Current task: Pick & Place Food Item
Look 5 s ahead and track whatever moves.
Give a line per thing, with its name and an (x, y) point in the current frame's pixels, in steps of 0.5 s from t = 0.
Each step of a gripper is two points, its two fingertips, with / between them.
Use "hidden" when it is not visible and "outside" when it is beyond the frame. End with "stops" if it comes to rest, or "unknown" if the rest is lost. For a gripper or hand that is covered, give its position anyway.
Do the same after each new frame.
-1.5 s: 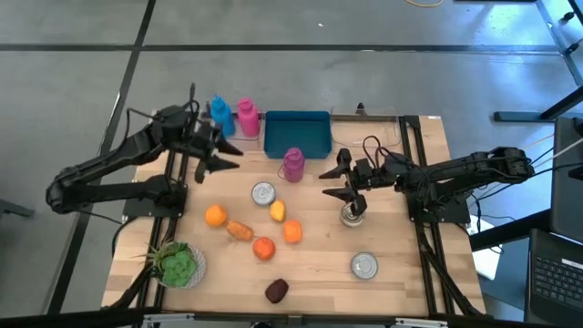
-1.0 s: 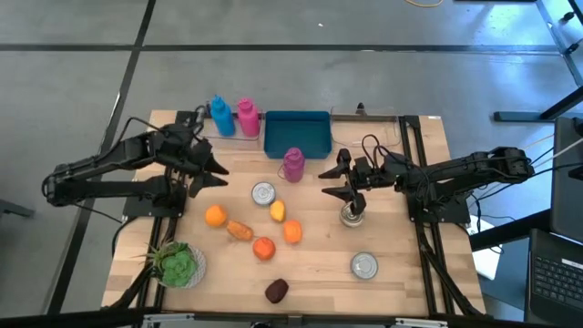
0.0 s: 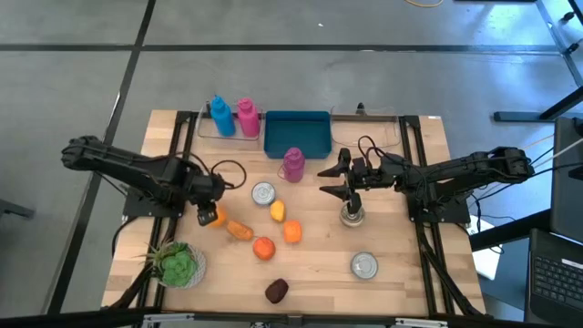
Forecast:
robot's left gripper: (211, 200)/(215, 210) (211, 204)/(214, 213) (208, 209)/(212, 219) (205, 210)/(210, 224) (207, 203)/(213, 218) (209, 201)/(215, 215) (211, 204)/(216, 219) (211, 207)/(217, 222) (210, 210)/(215, 224) stops

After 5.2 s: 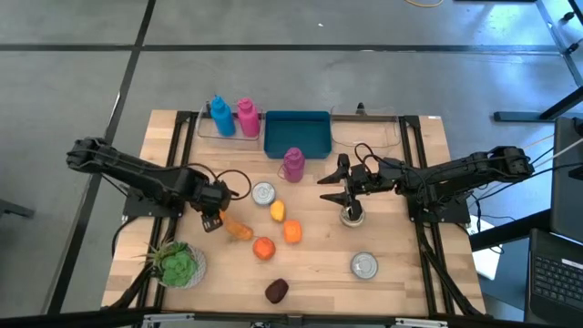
round orange fruit: (215, 214) (235, 193) (254, 172) (266, 165) (272, 168) (278, 172) (287, 172) (289, 171) stops
robot's left gripper: (212, 206)/(215, 214) (224, 190)/(226, 198) (249, 162)/(250, 173) (270, 162)/(271, 172) (271, 170)/(271, 181) (271, 170)/(271, 181) (282, 171)/(283, 181) (283, 168)/(284, 178) (284, 166)/(284, 178) (281, 166)/(282, 183) (267, 159)/(272, 178)
robot's right gripper: (320, 196)/(317, 183) (319, 194)/(317, 181) (318, 188)/(317, 176) (300, 183)/(299, 173) (292, 190)/(287, 175) (291, 180)/(286, 163) (291, 178)/(286, 163) (291, 178)/(286, 165) stops

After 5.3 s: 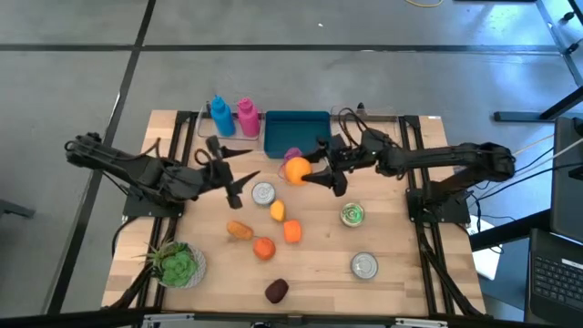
round orange fruit: (298, 170) (312, 161) (325, 151) (334, 141) (326, 131) (317, 121) (312, 122) (312, 130) (314, 140) stops
robot's left gripper: (252, 152)/(259, 171) (244, 159)/(251, 176) (245, 167)/(251, 182) (244, 173)/(250, 188) (246, 176)/(250, 191) stops
robot's right gripper: (301, 176)/(296, 161) (319, 161)/(322, 144) (329, 153)/(337, 138) (331, 148)/(341, 134) (322, 138)/(331, 124) (313, 127)/(321, 113) (311, 128)/(315, 113) (310, 136)/(314, 122) (315, 147)/(317, 133) (313, 150)/(314, 136) (316, 152)/(317, 137)

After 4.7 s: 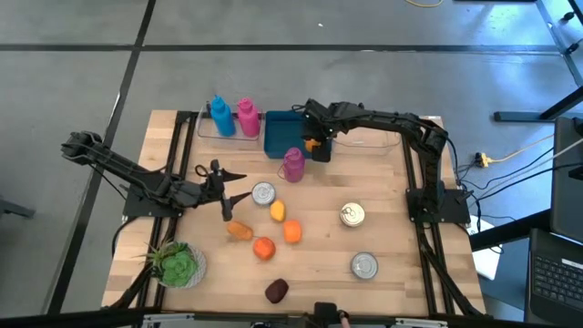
robot's left gripper: (247, 177)/(252, 192) (248, 178)/(252, 193) (248, 178)/(252, 193) (248, 178)/(252, 193) (248, 178)/(252, 193) (248, 177)/(252, 193) (249, 177)/(253, 192) (252, 187)/(254, 202) (249, 199)/(249, 215) (240, 215)/(239, 231) (241, 224)/(238, 239)
robot's right gripper: (315, 151)/(316, 137) (316, 152)/(317, 136) (317, 151)/(319, 133) (317, 137)/(322, 118) (318, 134)/(325, 115) (317, 173)/(316, 155) (316, 206)/(314, 185) (294, 231)/(290, 210) (293, 238)/(291, 217) stops

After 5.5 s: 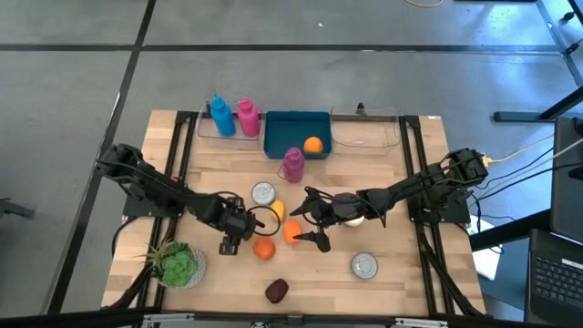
oblong orange sweet potato: hidden hidden hidden hidden (242, 201) (256, 188) (269, 174) (284, 171) (288, 172) stops
robot's left gripper: (235, 226)/(233, 241) (231, 228)/(230, 241) (233, 231)/(232, 238) (238, 223)/(238, 229) (241, 192)/(241, 199) (252, 170)/(253, 177) (269, 170)/(269, 177) (287, 173)/(287, 180) stops
robot's right gripper: (293, 237)/(290, 215) (293, 237)/(290, 215) (293, 237)/(290, 215) (292, 235)/(290, 214) (292, 214)/(292, 193) (289, 187)/(291, 173) (289, 180)/(292, 169) (289, 181)/(292, 170) (289, 182)/(291, 170) (289, 182)/(291, 172) (290, 182)/(290, 175)

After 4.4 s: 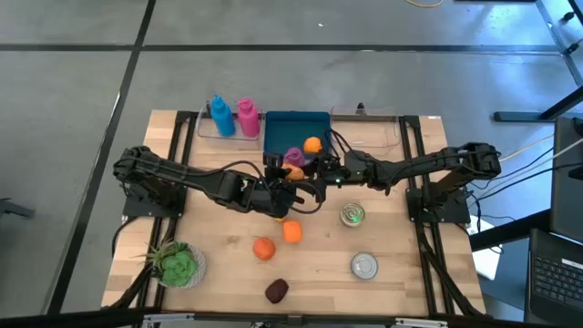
oblong orange sweet potato: (291, 172) (291, 173) (292, 174) (294, 175) (323, 157) (332, 156) (332, 147) (339, 124) (324, 113) (313, 113) (315, 118)
robot's left gripper: (290, 174)/(290, 181) (290, 173)/(290, 182) (292, 174)/(291, 189) (276, 183)/(275, 202) (246, 172)/(252, 191) (239, 172)/(246, 189) (246, 180)/(248, 198) (249, 168)/(251, 185) (251, 161)/(252, 177) stops
robot's right gripper: (289, 182)/(291, 172) (290, 181)/(290, 174) (290, 183)/(290, 176) (296, 183)/(297, 175) (327, 161)/(331, 152) (331, 166)/(336, 158) (330, 156)/(334, 148) (337, 134)/(340, 127) (325, 114)/(328, 108) (310, 121)/(313, 115) (316, 124)/(320, 118)

